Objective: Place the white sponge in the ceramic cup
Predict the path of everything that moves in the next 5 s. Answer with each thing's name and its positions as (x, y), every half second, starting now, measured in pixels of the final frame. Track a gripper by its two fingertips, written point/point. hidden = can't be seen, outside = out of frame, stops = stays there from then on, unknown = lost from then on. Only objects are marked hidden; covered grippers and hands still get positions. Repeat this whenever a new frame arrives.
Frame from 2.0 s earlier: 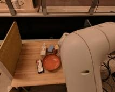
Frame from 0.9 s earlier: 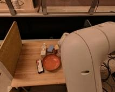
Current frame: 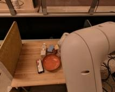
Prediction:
robot's right gripper: (55, 49)/(64, 43) (54, 49)/(63, 43) (55, 40)/(65, 37) (62, 30)/(71, 28) (61, 40)/(69, 35) (60, 41)/(69, 36) (59, 39)/(66, 34) (52, 39)/(58, 33) (51, 39)/(57, 34) (49, 42)/(54, 36) (48, 43)/(55, 39)

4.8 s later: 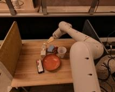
blue-grey sponge: (51, 49) (51, 49) (51, 49) (51, 49) (51, 49) (51, 49) (54, 46) (50, 50) (49, 50) (48, 50) (49, 49)
robot's right gripper: (47, 43)/(54, 39) (49, 43)/(57, 39) (47, 45)/(55, 41) (45, 47)/(52, 43) (45, 47)/(52, 44) (45, 49)/(52, 46) (47, 49)/(54, 46) (48, 49)/(54, 47) (49, 49)/(51, 48) (50, 48)/(50, 48) (51, 45)/(51, 45)

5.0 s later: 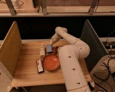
blue-grey sponge: (49, 49) (53, 44) (56, 38) (57, 36) (60, 41) (62, 45) (60, 45) (61, 45) stops
robot's right gripper: (51, 45)/(51, 45) (55, 40)/(55, 39) (58, 35)/(58, 34) (59, 32)/(59, 32) (60, 36)/(61, 36) (64, 40)/(64, 39) (61, 41)/(62, 41) (62, 41)/(63, 40) (63, 40)/(63, 40) (60, 42)/(66, 39) (58, 42)/(68, 38)

